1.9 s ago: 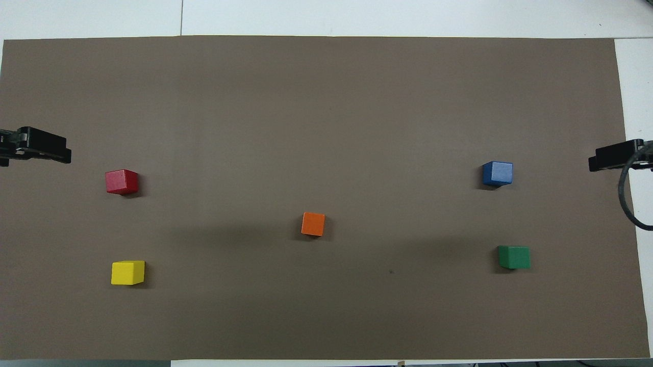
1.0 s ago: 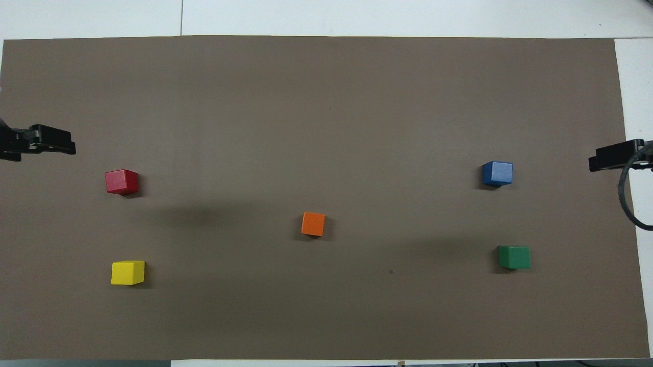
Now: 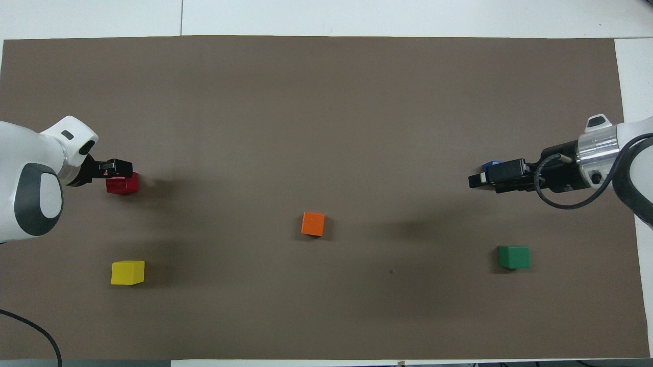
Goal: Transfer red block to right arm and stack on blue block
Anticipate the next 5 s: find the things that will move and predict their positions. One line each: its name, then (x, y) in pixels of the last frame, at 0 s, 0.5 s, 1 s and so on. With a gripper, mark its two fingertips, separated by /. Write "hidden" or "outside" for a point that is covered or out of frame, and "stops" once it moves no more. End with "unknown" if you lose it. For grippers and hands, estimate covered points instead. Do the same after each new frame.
red block: (121, 182) (121, 183) (122, 188) (154, 190) (208, 186) (275, 181) (309, 187) (312, 190) (308, 188) (305, 187) (301, 182)
robot's left gripper: (127, 172)/(89, 177) (134, 174)/(100, 178) (129, 179)/(108, 185) (144, 166)/(125, 186) (231, 169)/(224, 202) (273, 162)/(273, 196) (313, 169)/(316, 202) (311, 176)/(314, 208) (307, 173)/(313, 204) (303, 171)/(310, 203) (250, 147)/(262, 200)
robot's right gripper: (493, 187)/(469, 182) (443, 184)/(434, 175) (397, 183)/(400, 177) (371, 183)/(386, 176) (337, 184)/(364, 175) (329, 196)/(364, 185) (303, 191)/(340, 177) (300, 191)/(338, 176) (293, 190)/(322, 179) (294, 186)/(316, 177) (292, 183)/(312, 174)

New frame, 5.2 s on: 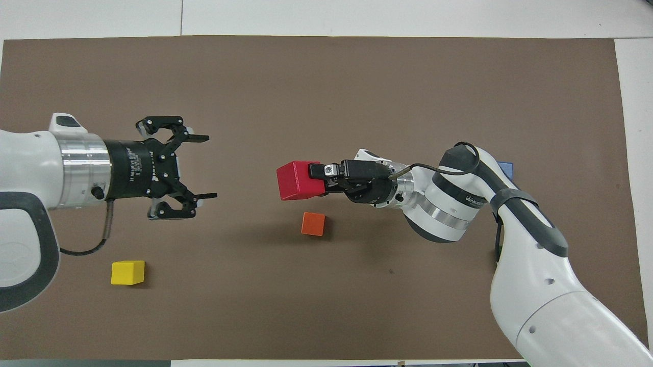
red block: (300, 180) (327, 178) (384, 184) (436, 185) (503, 178) (513, 171) stops
robot's left gripper: (205, 139)/(213, 191) (109, 144)/(91, 190) (68, 164)/(15, 181) (87, 156)/(34, 167) (95, 173)/(40, 182) (94, 162)/(39, 170) (92, 158)/(38, 164) (98, 154)/(45, 160) stops
robot's right gripper: (290, 178)/(309, 170) (326, 171)/(332, 164) (400, 182)/(394, 181) (490, 178)/(472, 183) (533, 162)/(508, 165) (520, 165)/(498, 168) (519, 167)/(497, 168) (516, 164)/(495, 164) (526, 173)/(488, 172) (557, 157)/(512, 156) (586, 168)/(536, 173)

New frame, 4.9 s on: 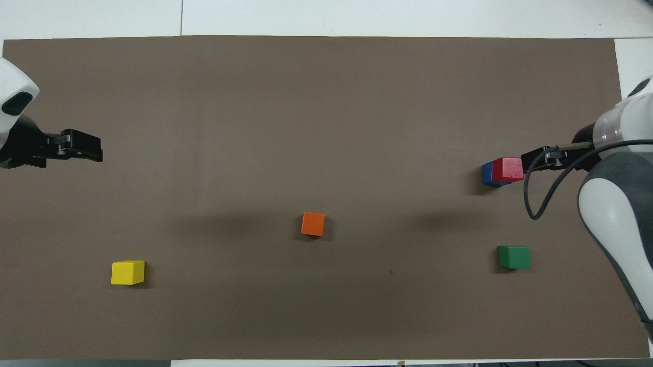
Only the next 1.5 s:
robot's right gripper: (576, 165)/(528, 168) (631, 165)/(576, 172) (634, 166)/(578, 173) (640, 166)/(583, 172)

